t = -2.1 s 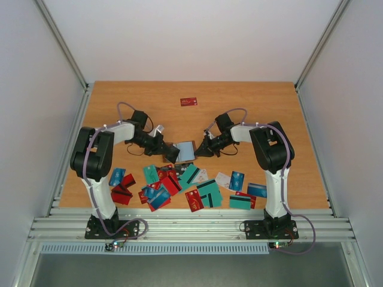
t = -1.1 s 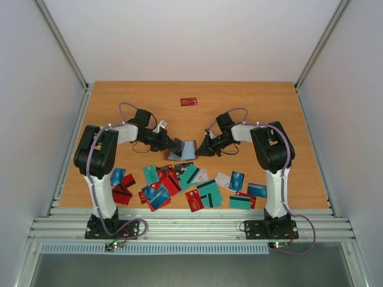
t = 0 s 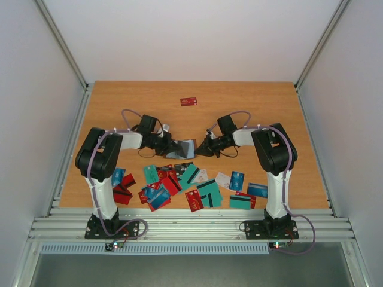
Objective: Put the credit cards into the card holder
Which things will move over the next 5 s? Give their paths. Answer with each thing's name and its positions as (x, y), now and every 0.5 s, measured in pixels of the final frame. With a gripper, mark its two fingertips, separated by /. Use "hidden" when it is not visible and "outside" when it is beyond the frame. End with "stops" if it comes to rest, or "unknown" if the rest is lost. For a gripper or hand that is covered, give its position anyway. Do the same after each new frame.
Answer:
black credit card: (182, 149) (182, 148) (182, 147) (183, 147) (184, 147) (185, 147) (186, 147) (186, 147) (186, 147) (187, 147) (190, 147)

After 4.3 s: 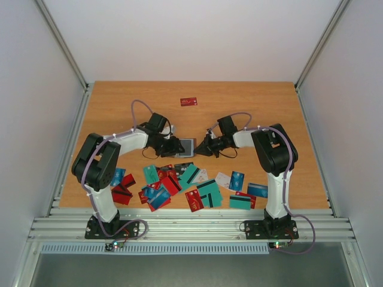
brown card holder with clear sleeves: (179, 148) (182, 147) (186, 147) (187, 147) (187, 148) (187, 148) (187, 148) (189, 147) (194, 147) (199, 148) (200, 149)
black credit card: (186, 147) (189, 147) (192, 147) (193, 147) (193, 147) (192, 147) (192, 146) (193, 146) (197, 146) (200, 147) (199, 149)
robot's left gripper: (176, 154)/(184, 152) (182, 149)/(184, 148) (186, 148)/(186, 148) (186, 148)/(186, 148) (187, 148)/(187, 148) (188, 151)/(188, 151) (188, 151)/(188, 151) (188, 148)/(188, 148) (181, 147)/(182, 147) (179, 146)/(181, 147) (182, 149)/(184, 150)
robot's right gripper: (195, 153)/(195, 153) (201, 153)/(201, 153) (206, 150)/(209, 152) (204, 142)/(208, 143) (196, 143)/(200, 145) (196, 145)/(200, 146) (192, 147)/(195, 148) (195, 147)/(195, 147) (199, 147)/(199, 147) (204, 145)/(204, 145) (201, 149)/(202, 149)

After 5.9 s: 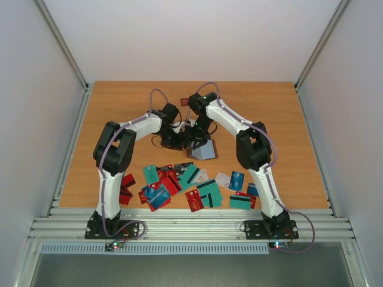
robot's left gripper: (182, 150)/(184, 150) (165, 146)/(169, 146) (173, 155)/(178, 155) (180, 158)/(184, 158) (185, 152)/(189, 152) (184, 154)/(190, 153) (185, 154)/(192, 154) (177, 148)/(186, 149) (176, 134)/(185, 134) (175, 137)/(184, 138) (166, 143)/(175, 145)
robot's right gripper: (185, 150)/(192, 148) (181, 148)/(186, 149) (186, 141)/(190, 142) (187, 146)/(190, 147) (187, 147)/(190, 148) (187, 148)/(190, 149) (188, 148)/(191, 150) (189, 148)/(192, 149) (189, 146)/(192, 147) (197, 151)/(203, 151) (200, 161)/(207, 162)

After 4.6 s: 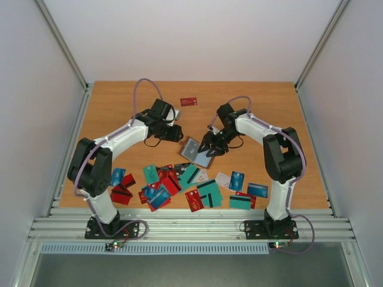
red VIP credit card: (194, 200) (194, 200) (194, 200) (194, 201) (194, 201) (194, 202) (194, 203) (193, 203) (192, 197) (193, 182) (209, 133)
robot's left gripper: (174, 136)/(183, 137) (163, 147)/(172, 149) (172, 180)/(179, 182) (192, 188)/(198, 190) (192, 191)/(199, 193) (195, 191)/(201, 194) (196, 192)/(203, 194) (197, 192)/(203, 194) (196, 191)/(203, 193) (188, 157)/(198, 159) (170, 124)/(183, 123)
robot's right gripper: (199, 154)/(205, 154) (199, 161)/(207, 162) (207, 181)/(217, 183) (208, 206)/(220, 209) (200, 209)/(212, 211) (196, 210)/(208, 212) (193, 210)/(201, 212) (193, 210)/(197, 211) (193, 209)/(193, 209) (193, 190)/(193, 190) (210, 139)/(210, 139)

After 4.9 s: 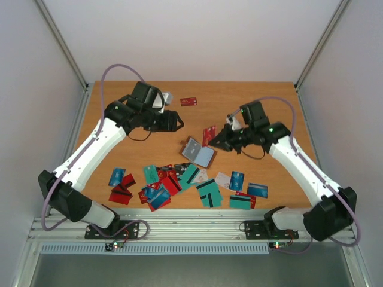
red VIP credit card: (209, 136) (211, 114) (214, 101) (212, 99) (210, 104) (198, 131) (193, 144) (194, 144) (194, 145) (192, 146) (190, 148)
robot's left gripper: (171, 126)/(183, 126) (182, 119)/(192, 117) (197, 109)/(202, 106) (205, 100)/(206, 98) (207, 99)/(207, 99) (191, 132)/(191, 132) (190, 143)/(190, 143) (193, 142)/(193, 142) (193, 142)/(193, 142) (189, 146)/(189, 146) (188, 146)/(188, 146)
robot's right gripper: (210, 145)/(210, 145) (212, 121)/(212, 121) (216, 111)/(216, 111) (214, 109)/(214, 109) (213, 113)/(214, 114) (213, 152)/(216, 154) (206, 162)/(208, 163) (203, 167)/(205, 167) (204, 166)/(207, 166) (205, 162)/(208, 162) (205, 158)/(208, 158)

